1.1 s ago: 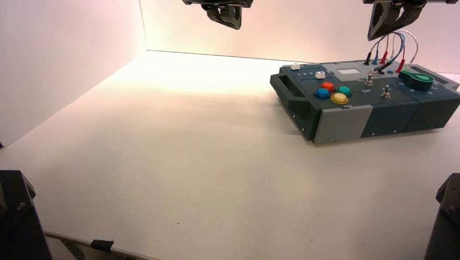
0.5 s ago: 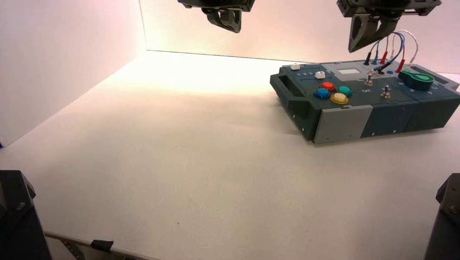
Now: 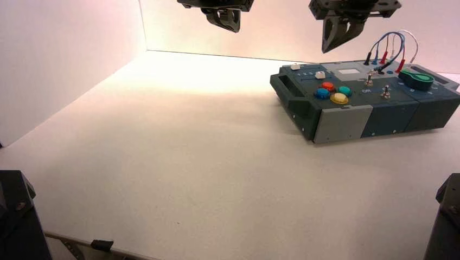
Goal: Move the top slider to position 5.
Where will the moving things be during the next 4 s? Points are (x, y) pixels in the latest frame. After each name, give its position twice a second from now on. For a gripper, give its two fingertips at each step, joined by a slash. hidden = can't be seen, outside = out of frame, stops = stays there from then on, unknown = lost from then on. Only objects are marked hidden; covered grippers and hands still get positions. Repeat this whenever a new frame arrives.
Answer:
white slider knob: (295, 67) (295, 67) (295, 67) (295, 67) (302, 66) (312, 65) (318, 65) stops
robot's left gripper: (239, 25)/(239, 25) (236, 28)/(236, 28) (236, 30)/(236, 30) (235, 33)/(235, 33) (234, 35)/(234, 35) stops
robot's right gripper: (327, 45)/(328, 45) (298, 49)/(298, 49) (288, 53)/(289, 53) (284, 60)/(284, 60) (291, 61)/(292, 61) (305, 62)/(305, 62) (315, 62)/(315, 62) (321, 51)/(322, 51) (331, 36)/(331, 36)

